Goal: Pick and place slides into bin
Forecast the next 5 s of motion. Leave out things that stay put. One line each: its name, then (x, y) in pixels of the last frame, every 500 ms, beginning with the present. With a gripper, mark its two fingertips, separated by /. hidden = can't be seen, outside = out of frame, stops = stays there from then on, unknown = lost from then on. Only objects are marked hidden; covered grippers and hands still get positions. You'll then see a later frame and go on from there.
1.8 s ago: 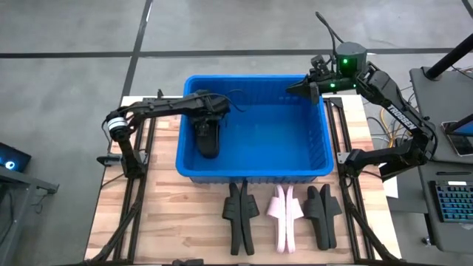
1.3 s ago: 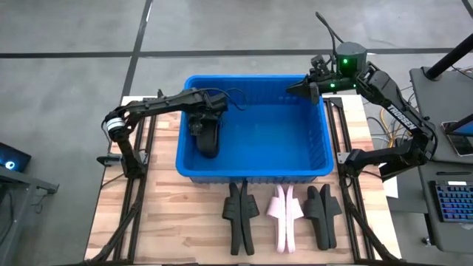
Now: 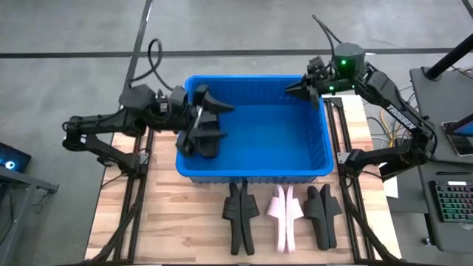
black slide sandal: (233, 216) (233, 216) (233, 216) (233, 216) (233, 216) (233, 216) (233, 216) (232, 216) (226, 214) (214, 211) (202, 209)
robot's left gripper: (233, 106)/(227, 130) (240, 124)/(239, 133) (226, 157)/(223, 162) (231, 184)/(222, 197) (217, 183)/(216, 198) (211, 202)/(213, 216) (220, 214)/(222, 228) (224, 204)/(227, 216) (226, 203)/(227, 205) (218, 202)/(218, 202) (206, 200)/(206, 200)
robot's right gripper: (284, 93)/(284, 91) (282, 112)/(281, 109) (282, 121)/(280, 118) (264, 128)/(264, 125) (243, 135)/(243, 133) (241, 124)/(241, 122) stops

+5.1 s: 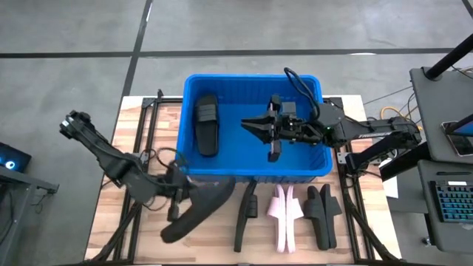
black slide sandal: (200, 208) (222, 167) (245, 126) (241, 123) (232, 124) stops
robot's left gripper: (205, 192)/(205, 192) (225, 132)/(225, 132) (244, 106)/(244, 106) (235, 113)/(235, 113) (226, 113)/(226, 113) (224, 108)/(225, 109) (224, 106)/(228, 114) (232, 111)/(235, 123) (239, 124)/(242, 136) (248, 130)/(250, 144) (245, 145)/(245, 149)
robot's right gripper: (243, 123)/(243, 120) (277, 109)/(277, 106) (310, 105)/(311, 102) (312, 108)/(313, 105) (313, 108)/(313, 105) (316, 105)/(316, 103) (316, 105)/(317, 102) (316, 105)/(317, 102) (316, 106)/(316, 103) (307, 112)/(307, 109) (283, 149)/(283, 147)

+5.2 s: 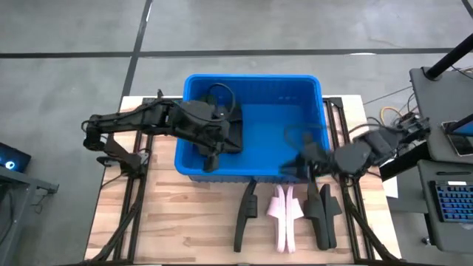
black slide sandal: (245, 214) (245, 214) (245, 214) (245, 214) (246, 214) (246, 214) (245, 212) (243, 207) (240, 202) (244, 179) (251, 162)
robot's left gripper: (240, 148)/(240, 148) (220, 146)/(220, 148) (212, 140)/(212, 141) (219, 144)/(219, 146) (217, 144)/(217, 146) (217, 145)/(217, 146) (218, 145)/(217, 146) (218, 145)/(217, 146) (210, 145)/(209, 146) (201, 139)/(201, 141) (212, 141)/(211, 146)
robot's right gripper: (278, 172)/(278, 169) (264, 201)/(264, 198) (265, 215)/(267, 205) (256, 225)/(258, 211) (252, 215)/(256, 203) (251, 213)/(255, 202) (251, 209)/(252, 207) (244, 215)/(244, 215) (238, 196)/(238, 196) (254, 149)/(254, 149) (259, 145)/(259, 144)

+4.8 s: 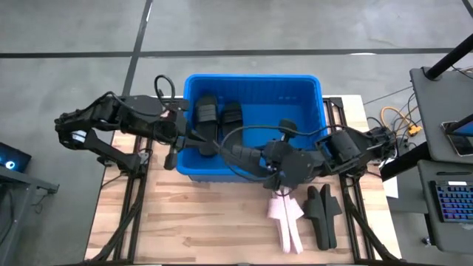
black slide sandal: (247, 163) (256, 161) (257, 157) (258, 153) (259, 149) (237, 169) (225, 186) (230, 191) (241, 190) (252, 180) (256, 162)
robot's left gripper: (207, 141)/(207, 143) (219, 126)/(218, 143) (231, 140)/(227, 157) (233, 142)/(229, 157) (237, 147)/(236, 150) (212, 157)/(211, 159) (190, 177)/(188, 178) (201, 177)/(199, 179) (215, 175)/(214, 177) (222, 164)/(220, 167) (231, 126)/(227, 147)
robot's right gripper: (255, 148)/(255, 148) (260, 148)/(260, 148) (261, 144)/(261, 144) (262, 138)/(262, 138) (258, 136)/(258, 135) (267, 132)/(269, 121) (260, 169)/(256, 151) (240, 177)/(237, 159) (241, 177)/(237, 160) (243, 163)/(243, 163) (259, 148)/(259, 147)

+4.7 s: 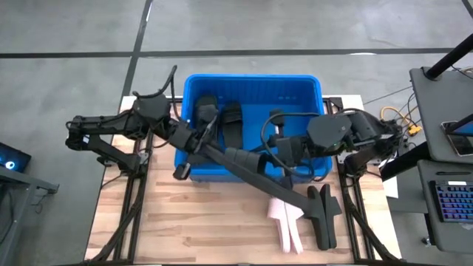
black slide sandal: (255, 174) (256, 154) (251, 122) (242, 121) (234, 120) (231, 120) stops
robot's left gripper: (227, 156)/(224, 163) (217, 116)/(214, 141) (190, 86)/(193, 107) (189, 85)/(196, 104) (181, 79)/(189, 98) (175, 78)/(182, 96) (175, 80)/(182, 99) (176, 81)/(183, 100) (177, 82)/(184, 101) (177, 82)/(184, 101) (173, 89)/(180, 109)
robot's right gripper: (249, 157)/(249, 157) (259, 141)/(259, 141) (252, 103)/(253, 103) (242, 107)/(242, 106) (239, 105)/(239, 104) (231, 103)/(231, 103) (233, 105)/(233, 105) (231, 108)/(232, 107) (230, 115)/(232, 106) (226, 116)/(228, 103) (210, 108)/(217, 96)

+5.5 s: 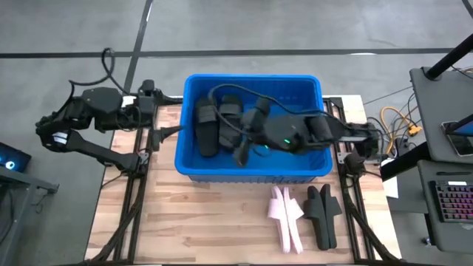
robot's left gripper: (183, 102)/(187, 125) (217, 114)/(218, 137) (266, 129)/(267, 152) (276, 132)/(280, 154) (272, 133)/(278, 155) (278, 157)/(282, 179) (268, 197)/(268, 218) (273, 210)/(274, 230) (268, 201)/(272, 219) (268, 200)/(272, 212) (270, 206)/(270, 207)
robot's right gripper: (221, 132)/(228, 119) (254, 135)/(262, 118) (299, 144)/(302, 127) (340, 147)/(340, 131) (350, 169)/(342, 155) (362, 146)/(352, 134) (360, 137)/(350, 126) (358, 140)/(348, 129) (356, 146)/(347, 135) stops

